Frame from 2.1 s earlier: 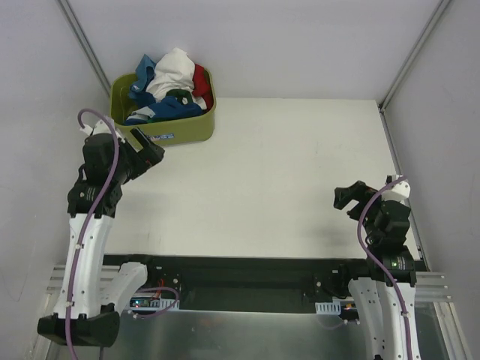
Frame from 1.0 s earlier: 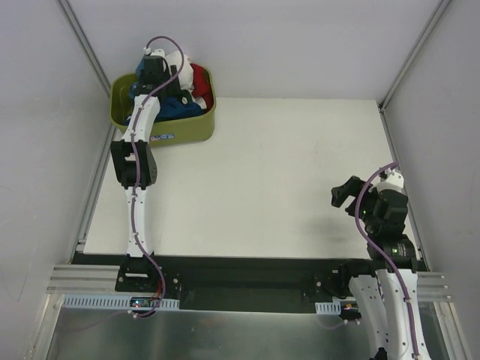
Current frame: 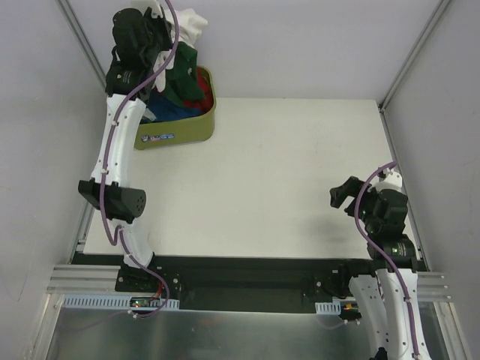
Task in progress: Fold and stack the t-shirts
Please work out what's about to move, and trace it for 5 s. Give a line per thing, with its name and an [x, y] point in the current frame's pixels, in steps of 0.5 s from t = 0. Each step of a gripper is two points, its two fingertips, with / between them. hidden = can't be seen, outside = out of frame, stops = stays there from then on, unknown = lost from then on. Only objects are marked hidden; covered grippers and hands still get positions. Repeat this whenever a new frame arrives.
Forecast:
white and green Charlie Brown t-shirt: [177, 54] [202, 111] [230, 162] [247, 187] [247, 187] [247, 187] [245, 188] [242, 189] [239, 186] [233, 178] [224, 200]
robot's left gripper: [168, 23]/[170, 23] [187, 55]/[188, 55] [237, 158]/[260, 163] [170, 192]/[193, 182] [172, 200]/[186, 188] [191, 188]/[192, 187] [184, 193]/[184, 193] [181, 195]/[181, 194] [176, 181]/[176, 181] [125, 132]/[125, 132] [68, 120]/[69, 121]
robot's right gripper: [332, 189]/[356, 197] [332, 191]/[357, 197] [328, 198]/[352, 205] [286, 203]/[310, 200] [215, 206]/[232, 192] [219, 206]/[236, 195] [236, 206]/[255, 195] [257, 204]/[266, 199] [270, 187]/[270, 187] [316, 144]/[316, 143] [340, 141]/[340, 141]

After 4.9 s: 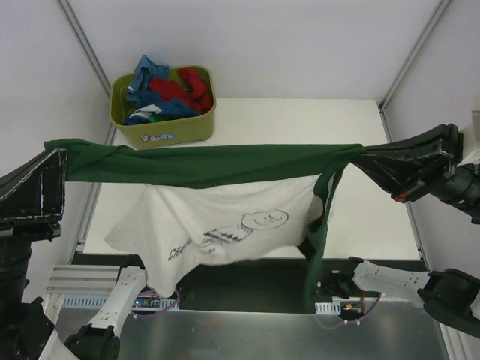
white and green Charlie Brown t-shirt: [217, 201] [252, 194] [271, 199] [273, 198] [273, 199] [280, 179] stops
robot's left gripper: [60, 137]/[61, 138] [186, 66]/[188, 66] [214, 123]/[239, 121] [185, 203]/[209, 198] [191, 215]/[214, 208] [197, 187]/[219, 179] [182, 193]/[205, 184] [180, 226]/[197, 218] [188, 226]/[194, 222] [190, 222]/[191, 222] [188, 219]/[189, 219]
robot's right gripper: [345, 148]/[345, 148] [333, 120]/[333, 120] [331, 151]/[357, 157] [302, 202]/[327, 208] [304, 208]/[327, 217] [308, 182]/[329, 194] [314, 171]/[335, 183] [331, 195]/[355, 208] [337, 202]/[362, 216] [328, 222]/[351, 238] [320, 238]/[340, 253]

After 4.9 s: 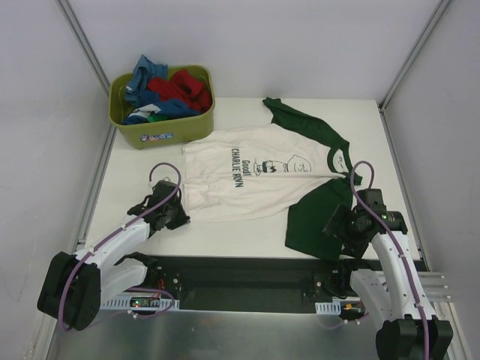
white and green Charlie Brown t-shirt: [280, 177] [280, 177] [280, 177] [281, 167] [283, 157] [273, 189] [277, 190] [289, 115] [299, 128] [290, 168] [284, 180]
robot's left gripper: [188, 220]/[189, 220] [188, 216]/[189, 216] [187, 215]/[187, 215] [186, 214]/[187, 214] [180, 172]/[181, 172] [101, 130]/[101, 130] [121, 79]/[122, 79] [168, 37]/[169, 37] [180, 111]/[180, 111] [201, 210]/[201, 210] [191, 219]/[191, 219]
robot's right gripper: [320, 237]/[341, 252] [315, 245]/[333, 256] [313, 243]/[331, 252] [318, 243]/[319, 244] [349, 183]/[349, 183] outside [468, 94]/[468, 95] [424, 19]/[424, 19] [420, 118]/[422, 118] [344, 229]/[345, 229] [356, 238]/[357, 239]

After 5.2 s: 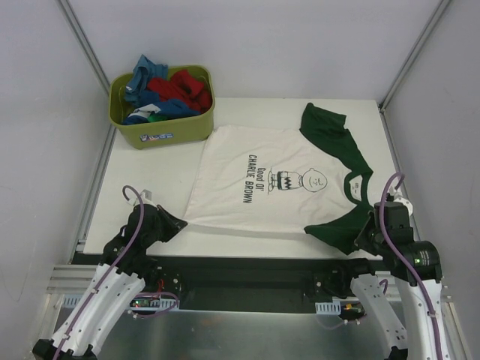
robot's left gripper: [185, 223]/[186, 222] [182, 221]/[182, 221] [189, 198]/[189, 197] [192, 186]/[193, 185] [181, 186]/[202, 172] [194, 195]/[215, 183] [197, 199]/[218, 188] [197, 201]/[218, 190] [197, 201]/[218, 190] [197, 201]/[218, 190] [202, 185]/[223, 174]
robot's right gripper: [359, 238]/[360, 238] [357, 241]/[358, 242] [356, 207]/[357, 207] [346, 183]/[348, 183] [329, 170]/[353, 174] [331, 200]/[345, 206] [332, 201]/[336, 203] [335, 197]/[338, 198] [335, 188]/[336, 188] [306, 158]/[322, 163] [316, 179]/[340, 187]

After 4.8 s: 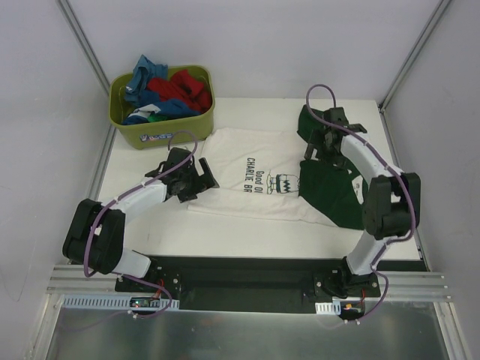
white and green Charlie Brown t-shirt: [284, 175] [284, 175] [280, 193] [274, 205] [271, 209] stops
robot's left gripper: [198, 195]/[219, 185] [206, 186]/[227, 176] [195, 214]/[214, 202] [176, 225]/[198, 211] [171, 167]/[191, 157] [178, 159]/[193, 152] [180, 163]/[192, 157] [175, 158]/[189, 152] [178, 165]/[192, 159] [182, 174]/[193, 168] [180, 169]/[191, 163]
robot's right gripper: [310, 161]/[334, 168] [308, 196]/[332, 204] [303, 219]/[326, 228] [301, 217]/[327, 225] [302, 181]/[328, 188] [303, 186]/[329, 191] [305, 186]/[331, 191] [305, 187]/[332, 191] stops

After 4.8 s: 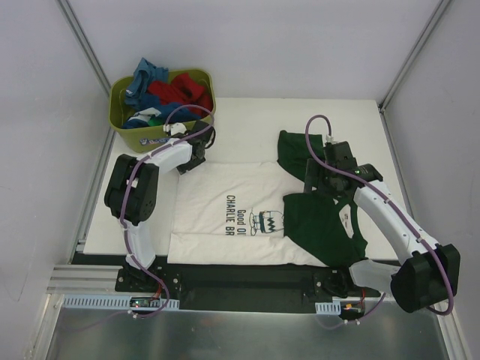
white and green Charlie Brown t-shirt: [271, 209] [271, 209] [271, 210] [271, 210] [271, 210] [271, 208] [270, 203] [269, 206] [269, 214] [268, 217] [267, 219]
robot's left gripper: [181, 169]/[191, 163] [184, 170]/[188, 168] [184, 166]/[184, 165] [185, 169]/[185, 169] [185, 168]/[186, 168] [187, 163]/[187, 163] [186, 151]/[186, 151] [185, 167]/[186, 167] [180, 185]/[180, 184] [176, 193]/[177, 192] [178, 198]/[179, 197]
robot's right gripper: [307, 190]/[333, 193] [307, 191]/[334, 194] [304, 178]/[331, 180] [296, 131]/[320, 133] [300, 143]/[321, 146] [307, 144]/[311, 145] [308, 131]/[308, 131] [304, 142]/[305, 142] [318, 173]/[318, 173] [328, 189]/[328, 189] [334, 199]/[334, 199]

